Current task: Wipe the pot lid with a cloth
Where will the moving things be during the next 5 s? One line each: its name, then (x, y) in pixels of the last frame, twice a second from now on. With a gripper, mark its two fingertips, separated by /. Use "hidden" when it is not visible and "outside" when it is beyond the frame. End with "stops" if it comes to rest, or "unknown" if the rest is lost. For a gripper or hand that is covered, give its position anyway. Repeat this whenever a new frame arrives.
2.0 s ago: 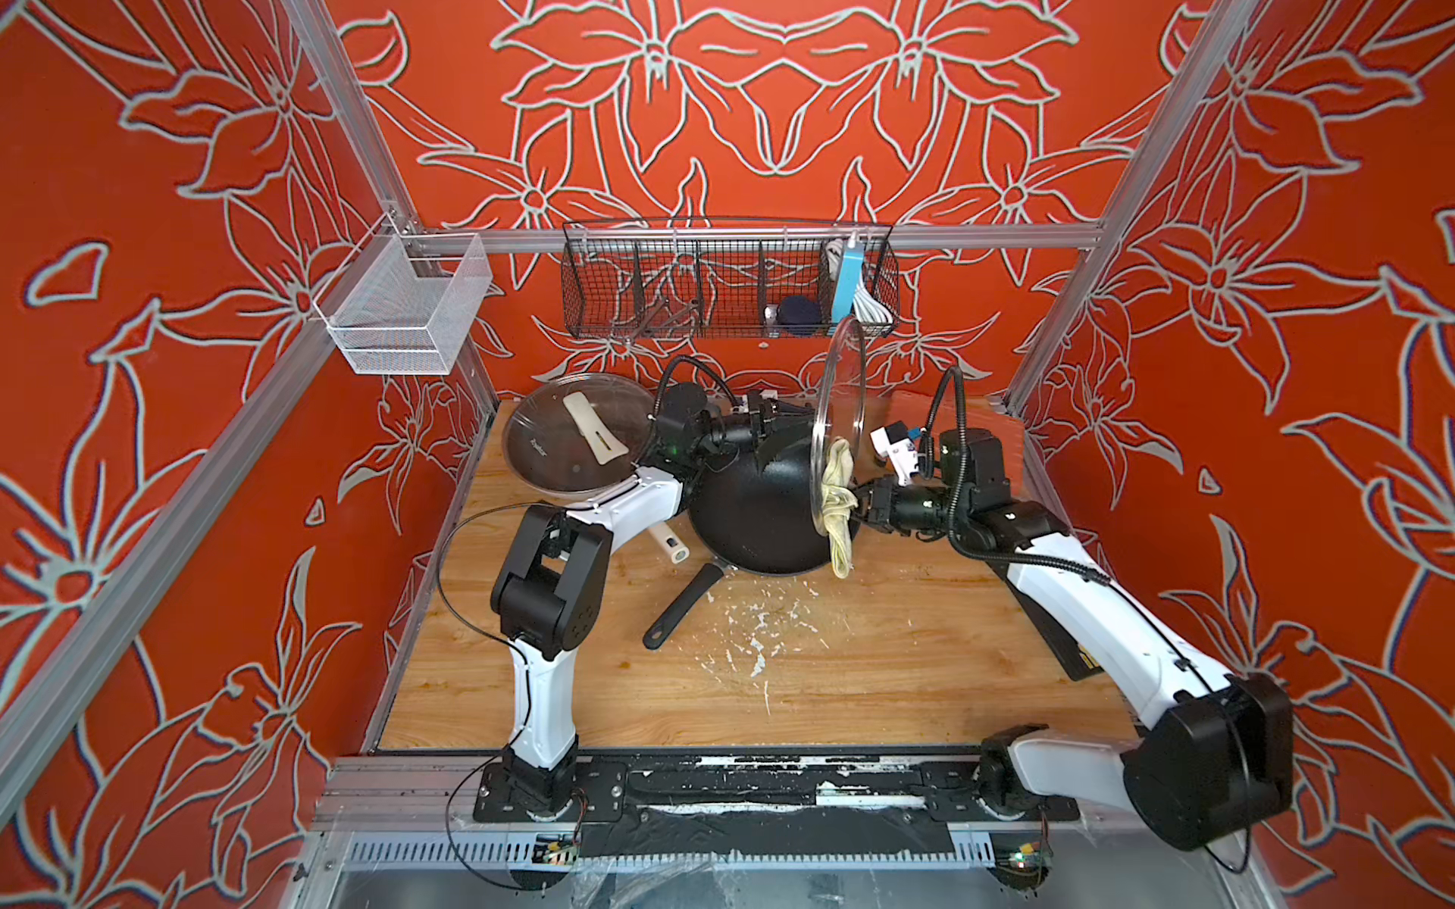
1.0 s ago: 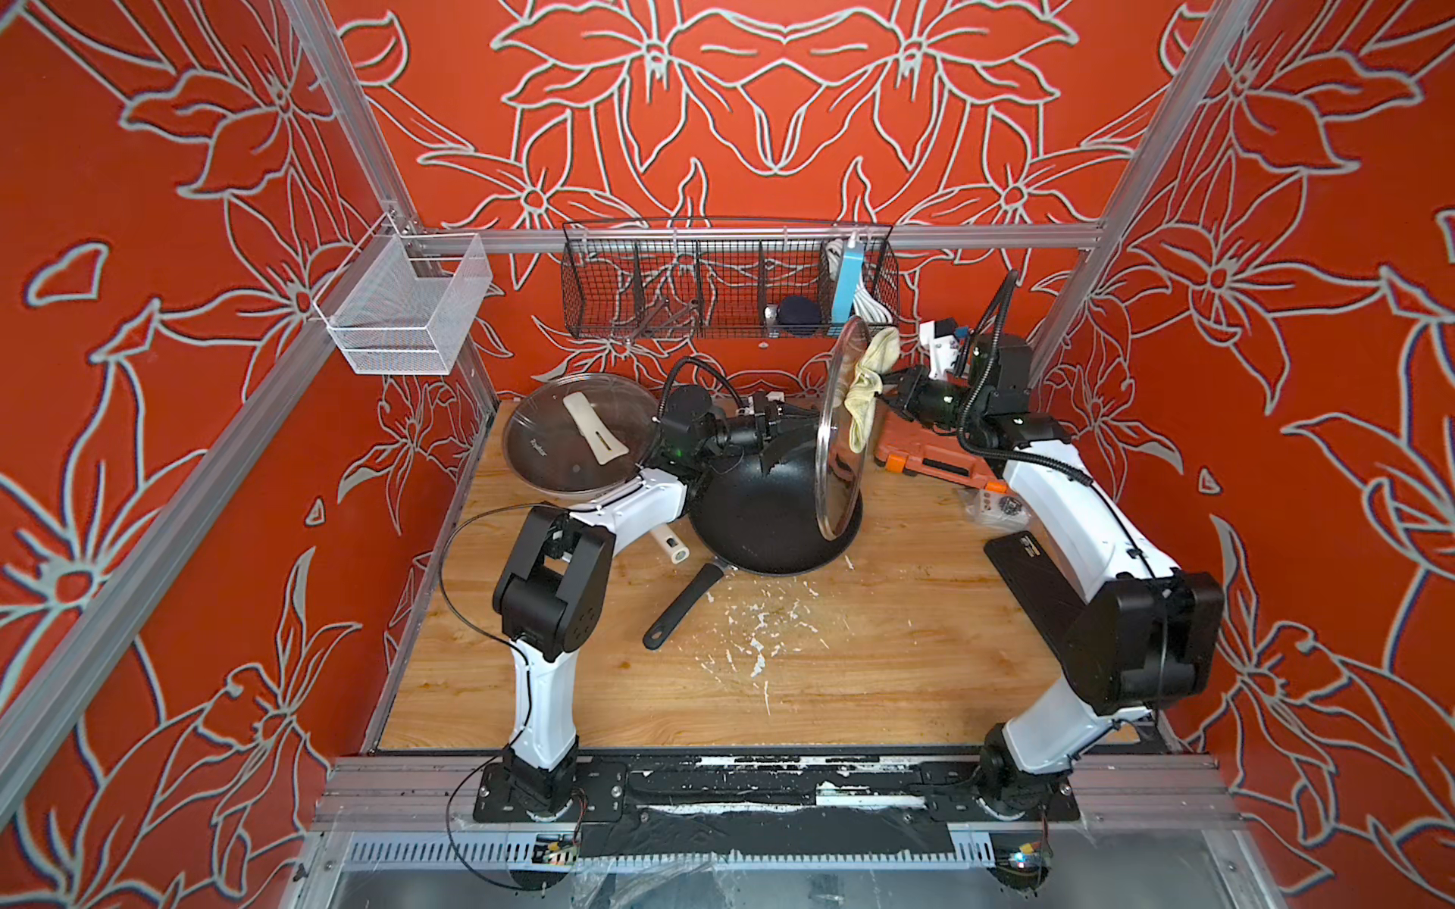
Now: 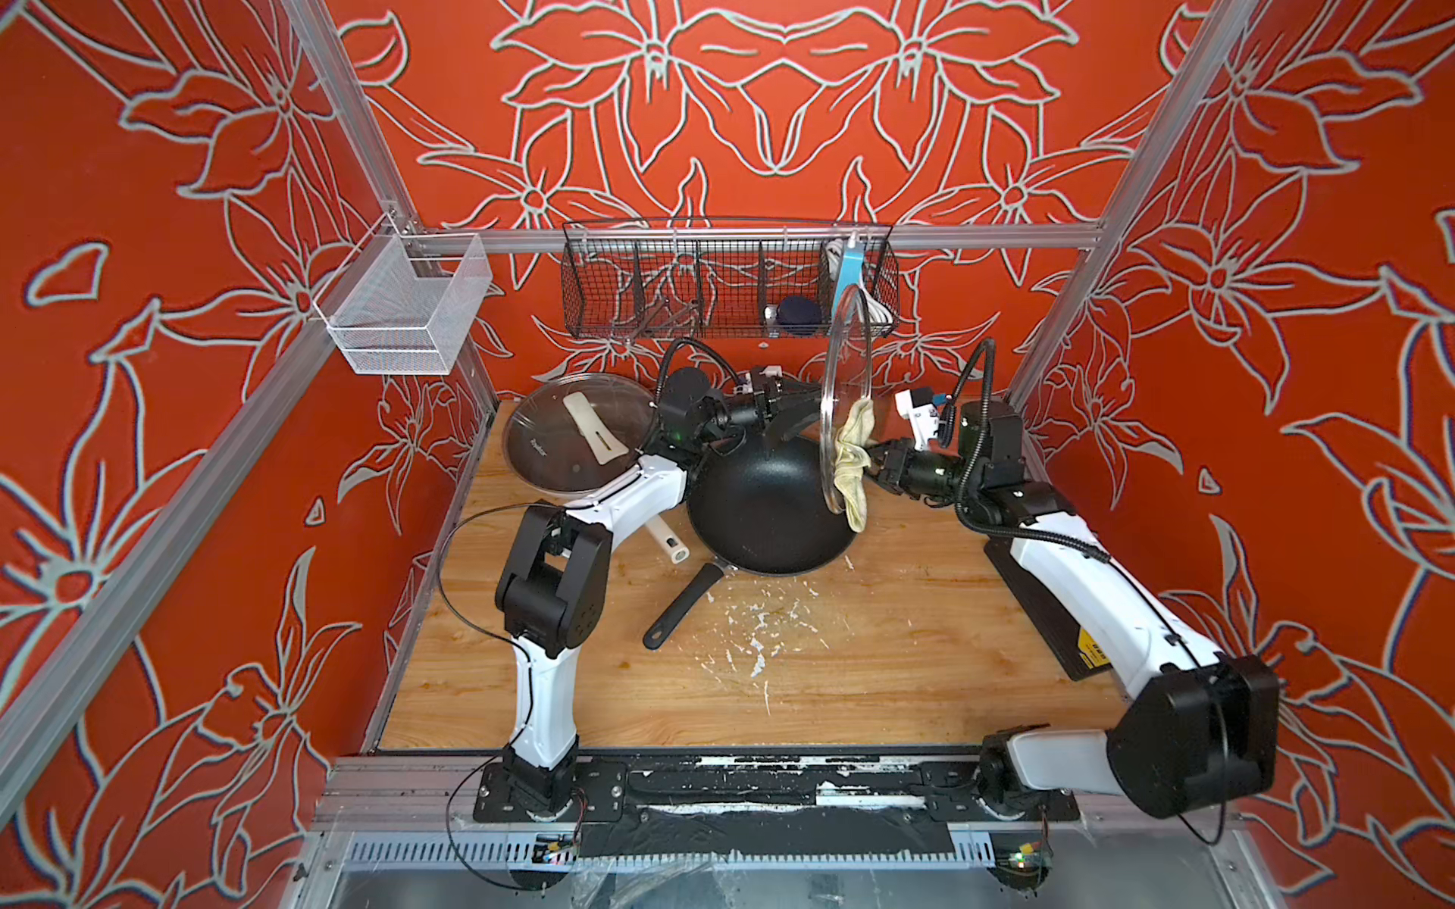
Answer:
yellow cloth: (852, 461) (859, 373) (865, 386) (857, 420) (848, 443) (847, 441) (847, 446) (847, 455) (860, 393) (870, 404) (867, 453)
right gripper: (855, 452)/(855, 464) (862, 372)/(860, 384) (865, 383)/(863, 395) (859, 413)/(858, 424) (852, 435)/(852, 447) (850, 434)/(850, 445) (850, 439)/(850, 451) (850, 448)/(850, 460) (862, 391)/(861, 402) (872, 402)/(870, 413) (869, 447)/(868, 458)

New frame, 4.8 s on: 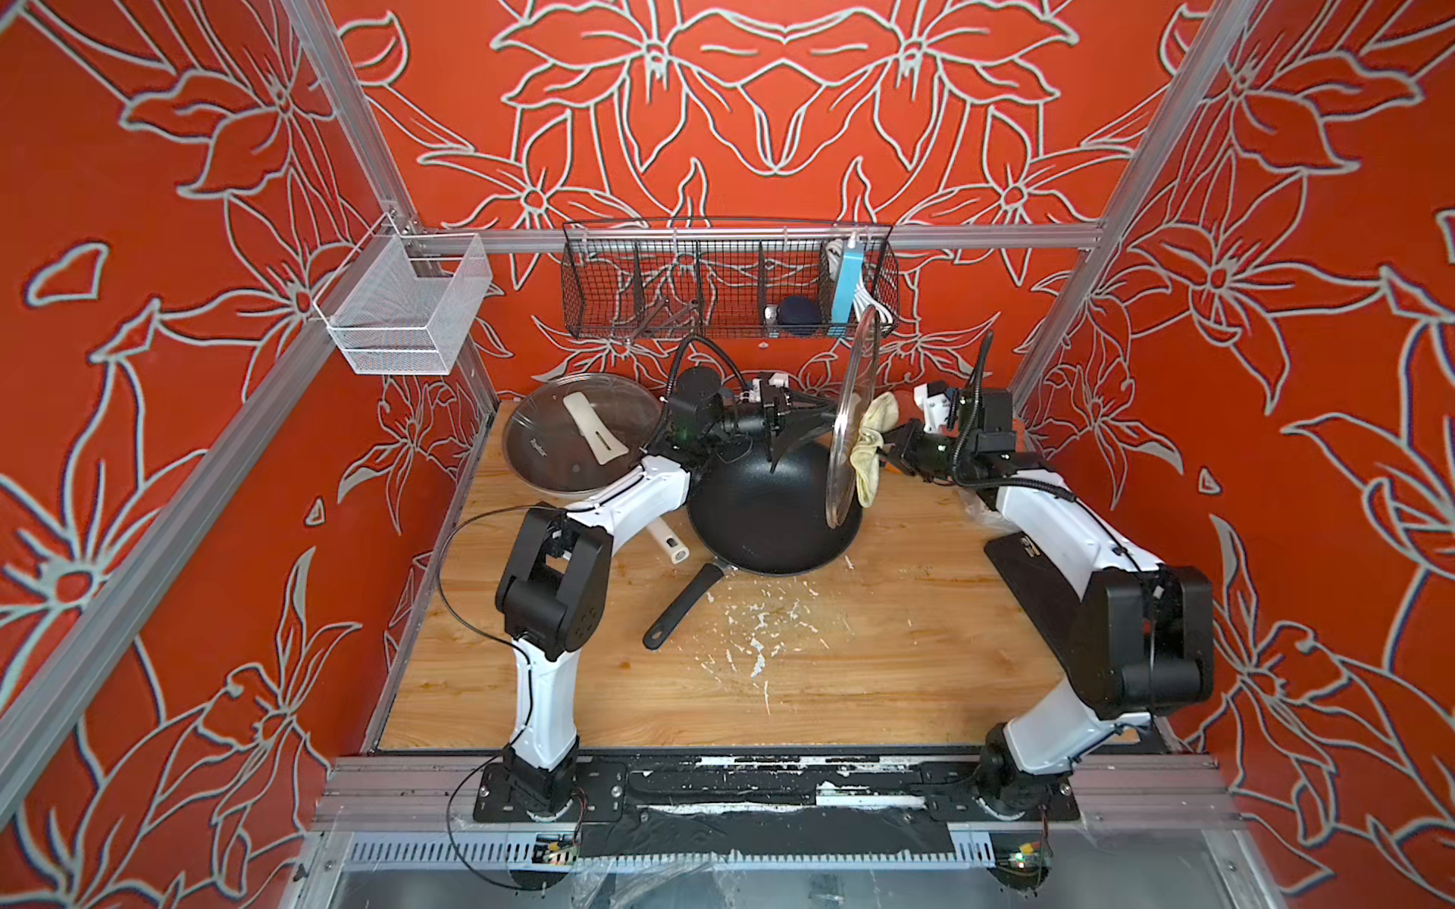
glass pot lid: (852, 416) (852, 389) (852, 390) (850, 391) (849, 395) (842, 409) (821, 429) (802, 453) (791, 489) (785, 484) (779, 486)
yellow cloth: (873, 443) (857, 468) (849, 468) (848, 477) (855, 423) (876, 361) (916, 391) (939, 423) (891, 461) (853, 477) (832, 489)
left gripper: (832, 407)/(832, 423) (830, 386)/(830, 402) (830, 387)/(830, 403) (830, 389)/(830, 405) (830, 392)/(830, 408) (826, 400)/(826, 417) (808, 413)/(805, 431) (791, 431)/(785, 451) (780, 470)/(768, 491) stops
right gripper: (875, 439)/(873, 450) (859, 459)/(859, 470) (854, 460)/(854, 472) (852, 470)/(852, 481) (859, 416)/(858, 427) (878, 358)/(876, 370) (917, 389)/(916, 400) (938, 422)/(938, 433) (889, 461)/(889, 473) (848, 477)/(850, 489) (828, 488)/(830, 499)

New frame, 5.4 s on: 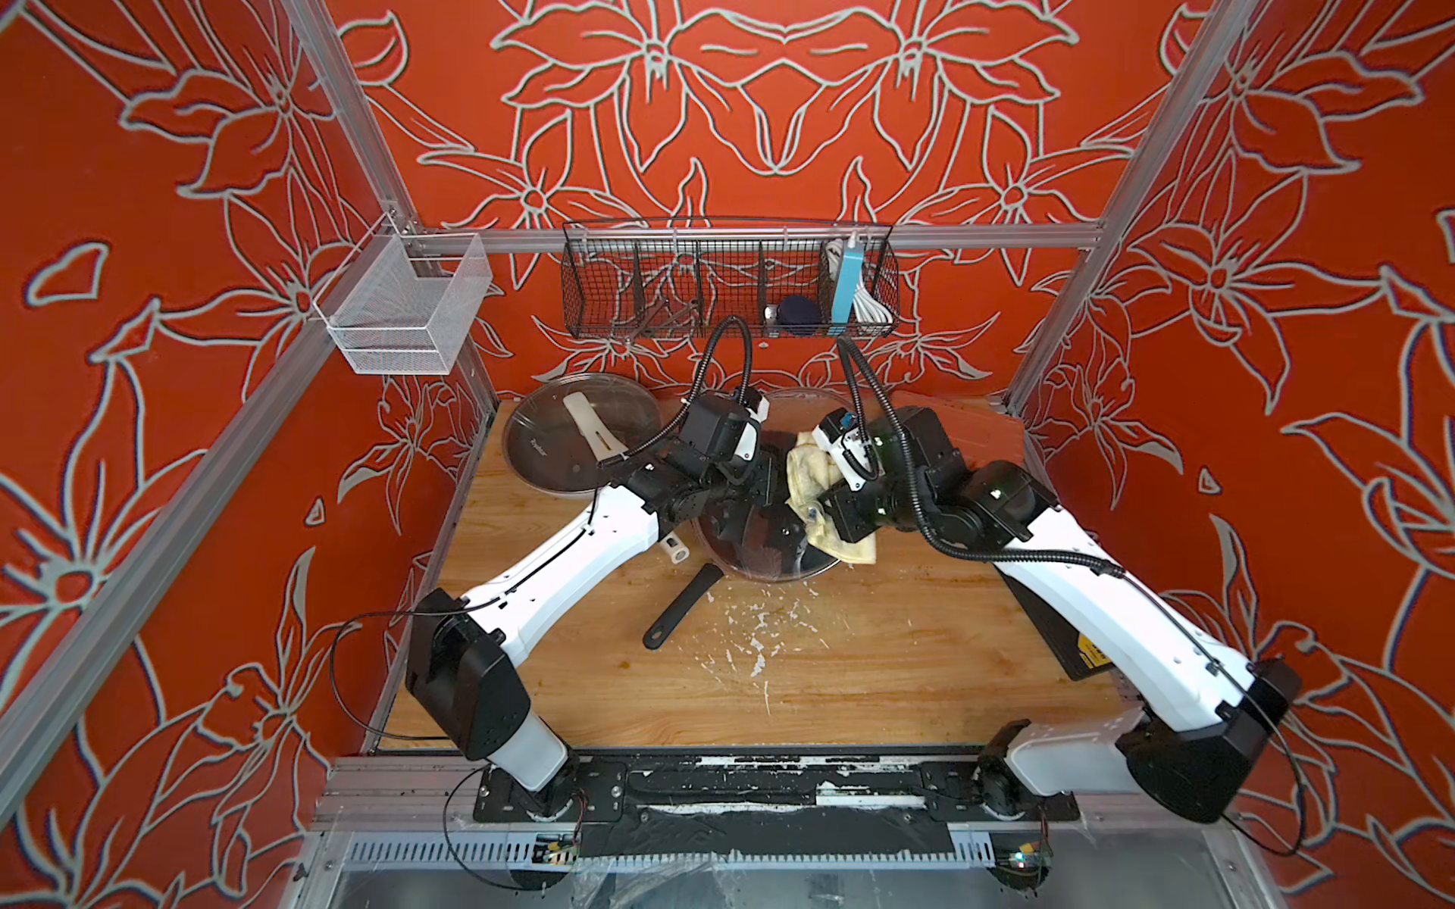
glass pot lid: (775, 486) (769, 485) (762, 483) (758, 482) (773, 484) (783, 486) (786, 492) (788, 499) (791, 518) (803, 541) (812, 557)
yellow cloth: (823, 498) (820, 499) (802, 514) (795, 519) (846, 477) (819, 479) (815, 476) (822, 469) (832, 461) (816, 468) (796, 473)
left gripper: (768, 470)/(757, 491) (765, 471)/(752, 491) (763, 472)/(747, 490) (760, 471)/(744, 489) (767, 474)/(753, 494) (776, 484)/(762, 503) (779, 493)/(767, 511) (782, 501)/(770, 519) (787, 518)/(775, 536) (798, 541)/(784, 557) (805, 554)/(791, 570)
right gripper: (818, 495)/(823, 507) (815, 497)/(820, 508) (797, 511)/(801, 522) (788, 515)/(793, 526) (839, 474)/(842, 485) (814, 474)/(818, 486) (811, 473)/(816, 484) (819, 467)/(824, 478) (830, 459)/(834, 470) (816, 466)/(821, 477) (798, 468)/(803, 479)

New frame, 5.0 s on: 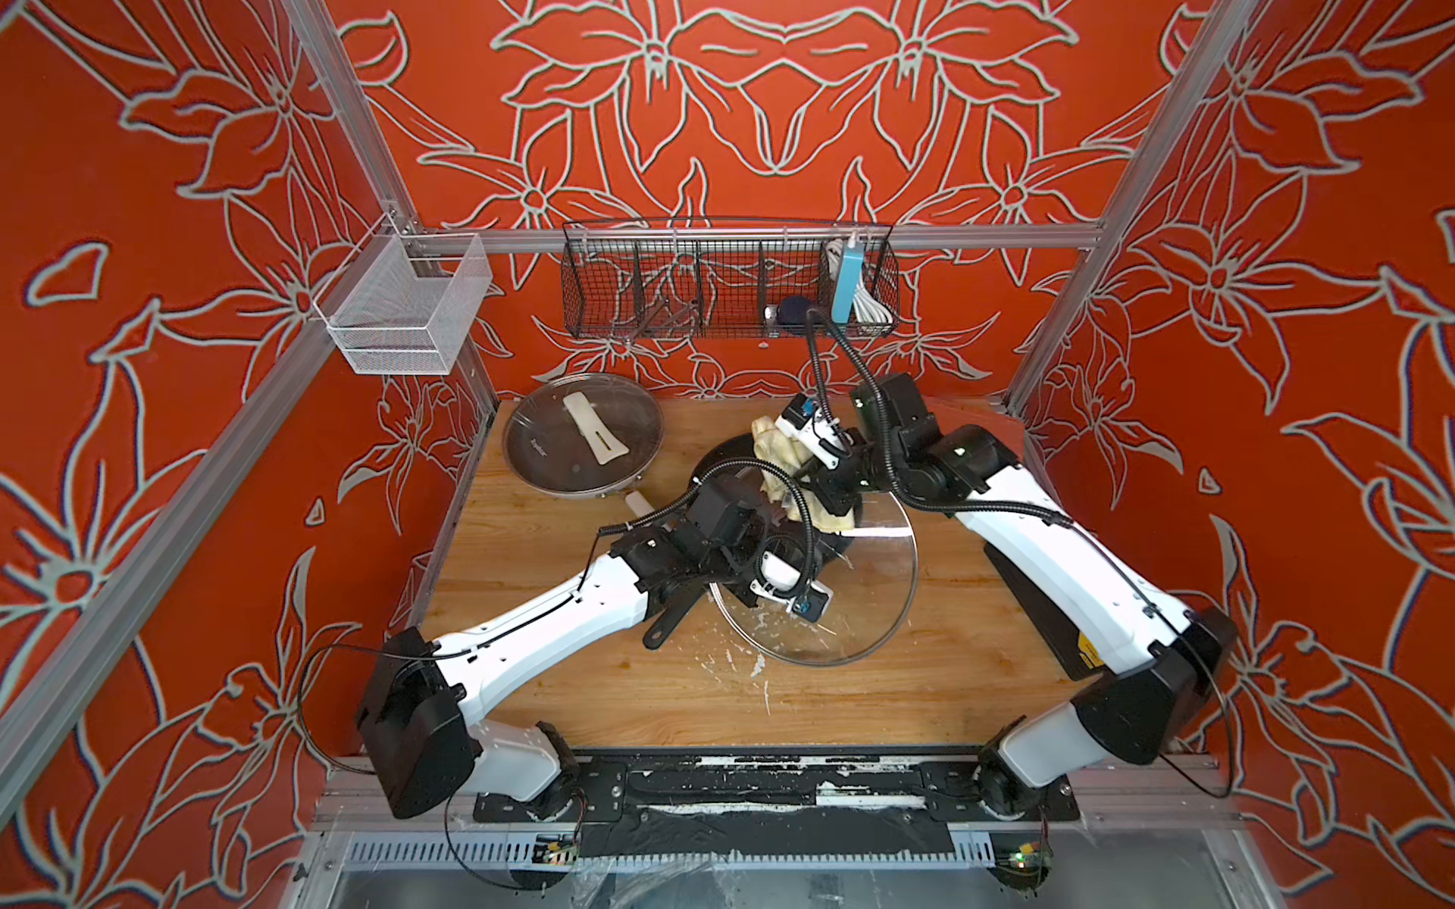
glass pot lid: (812, 557) (814, 536) (817, 515) (815, 484) (806, 450) (808, 440) (825, 473) (834, 507) (834, 516) (823, 489) (772, 494)
yellow cloth: (796, 473) (829, 470) (862, 467) (870, 481) (841, 508) (849, 506) (867, 465) (837, 439) (789, 448) (880, 432) (895, 460)
left gripper: (805, 554)/(791, 570) (809, 535)/(798, 551) (814, 515)/(804, 533) (807, 487)/(805, 504) (796, 461)/(805, 473) (797, 453)/(810, 465) (815, 479)/(821, 497) (827, 507)/(823, 527) (827, 516)/(821, 536) (812, 491)/(814, 509) (779, 481)/(767, 496)
right gripper: (798, 468)/(803, 479) (831, 467)/(835, 479) (864, 466)/(867, 478) (869, 480)/(872, 491) (838, 504)/(842, 515) (847, 504)/(850, 515) (868, 466)/(871, 478) (837, 439)/(839, 450) (796, 448)/(800, 459) (882, 434)/(884, 445) (897, 461)/(898, 472)

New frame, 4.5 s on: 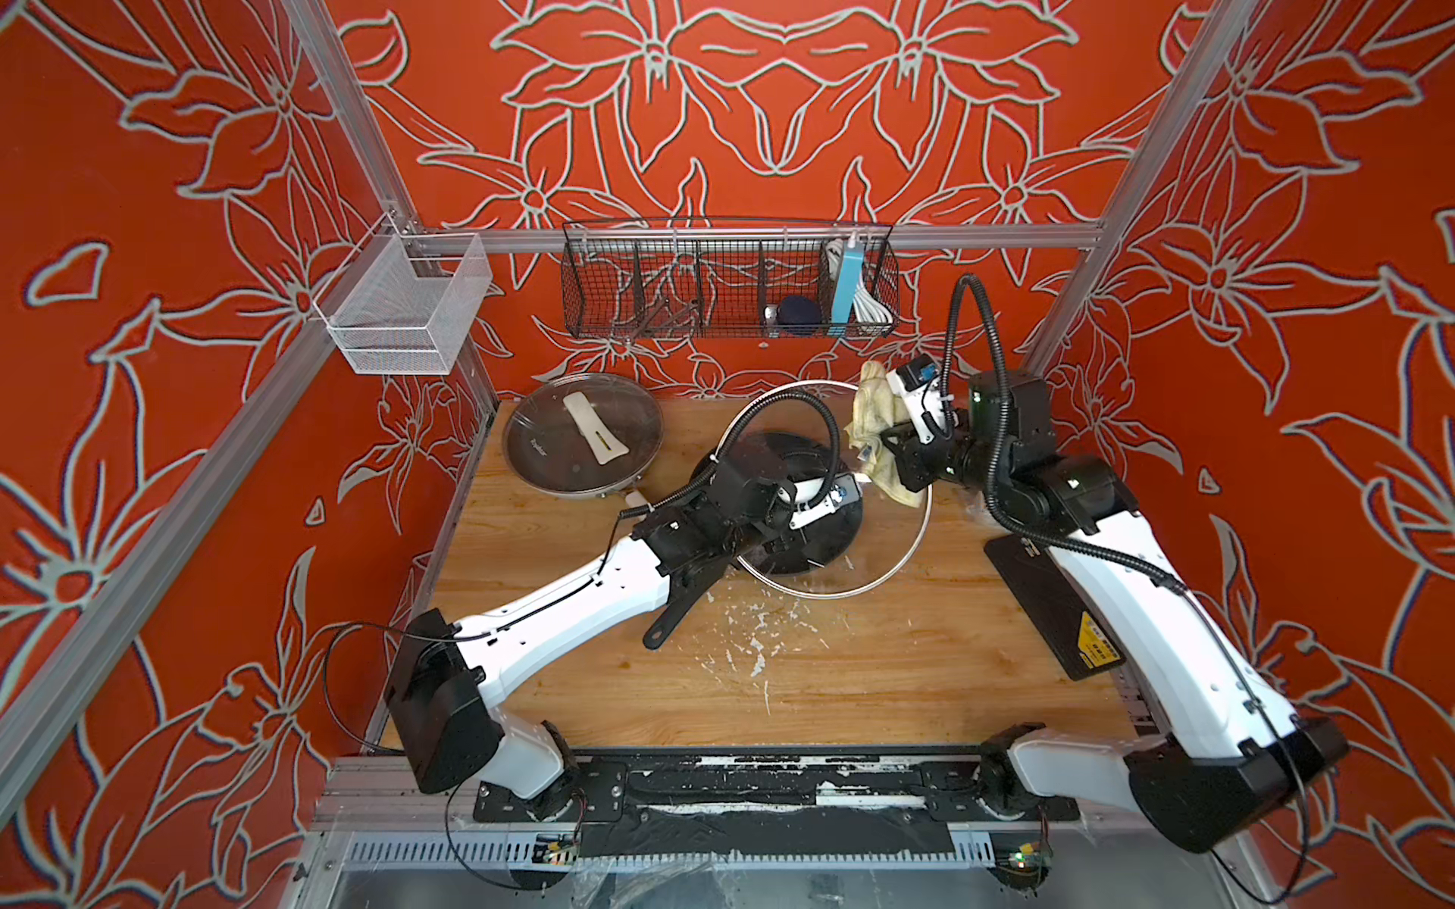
glass pot lid: (823, 489) (772, 494) (763, 488) (768, 490) (774, 495) stops
yellow cloth: (880, 432) (895, 460) (891, 469) (887, 472) stops
left gripper: (812, 491)/(814, 509) (779, 481)/(767, 496) (775, 474)/(755, 480) (780, 477)/(759, 480) (785, 483)/(765, 484) stops
right gripper: (882, 434)/(884, 445) (897, 461)/(898, 472) (893, 469)/(893, 481) (889, 472)/(890, 483) stops

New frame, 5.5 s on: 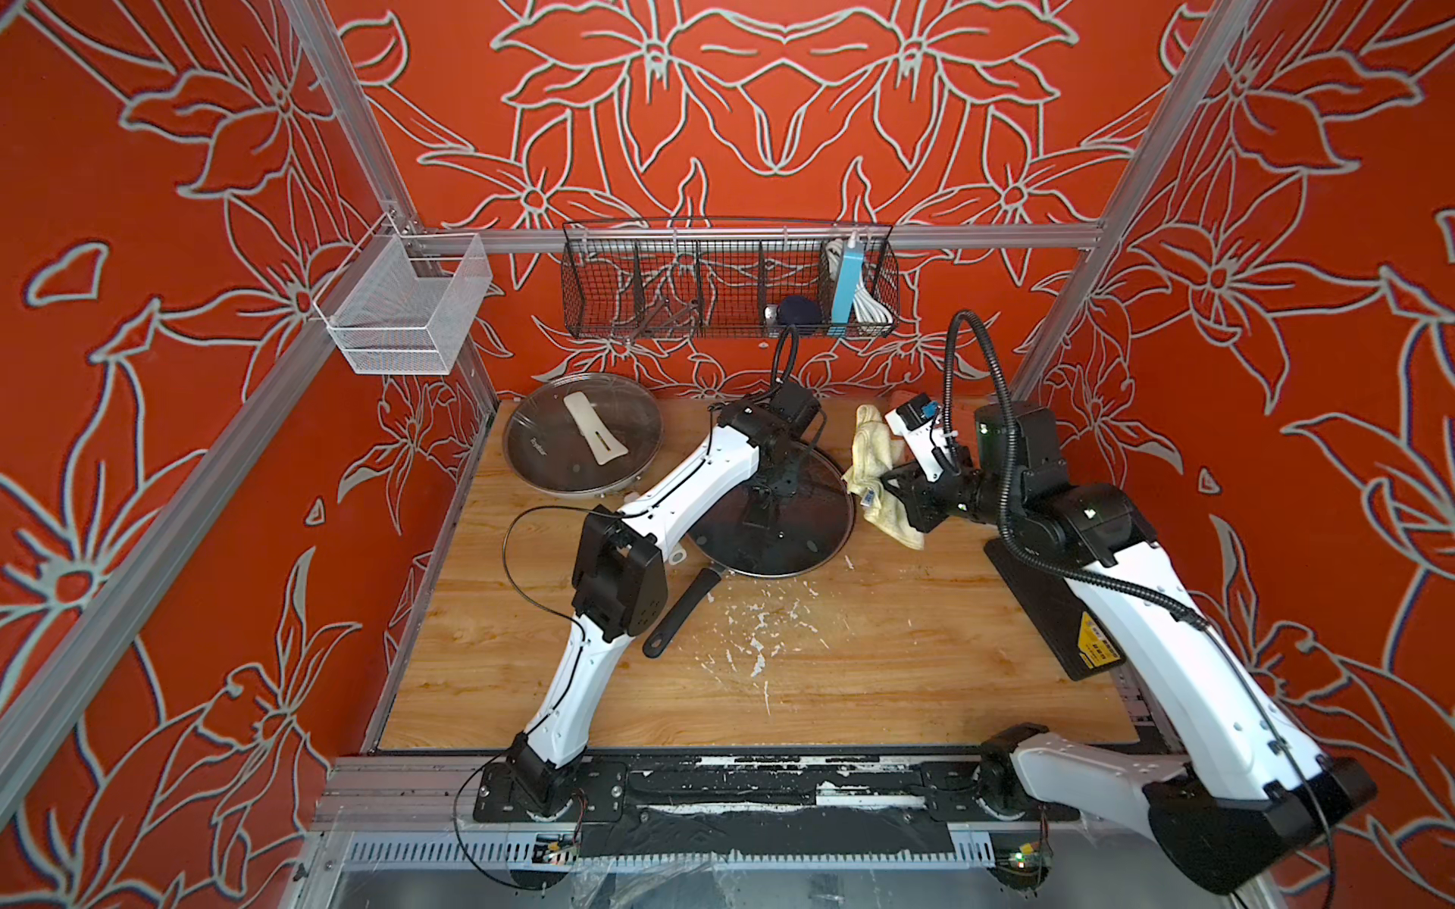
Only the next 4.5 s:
yellow cloth: (878, 475) (878, 475) (878, 474) (880, 473) (879, 473) (877, 473) (875, 473) (839, 466) (803, 459) (801, 459)
left gripper: (780, 493)/(759, 491) (778, 493)/(757, 491) (778, 493)/(758, 491) (780, 493)/(759, 491) (780, 494)/(759, 491) (783, 497)/(756, 492) (787, 500)/(753, 493) (708, 473)/(676, 467) (630, 445)/(600, 441) (617, 442)/(592, 434)
right gripper: (878, 475)/(880, 486) (878, 475)/(880, 486) (878, 474)/(880, 486) (880, 473)/(882, 484) (879, 473)/(882, 484) (877, 473)/(880, 484) (875, 473)/(878, 484) (840, 466)/(842, 477) (805, 459)/(807, 470) (803, 459)/(805, 470)

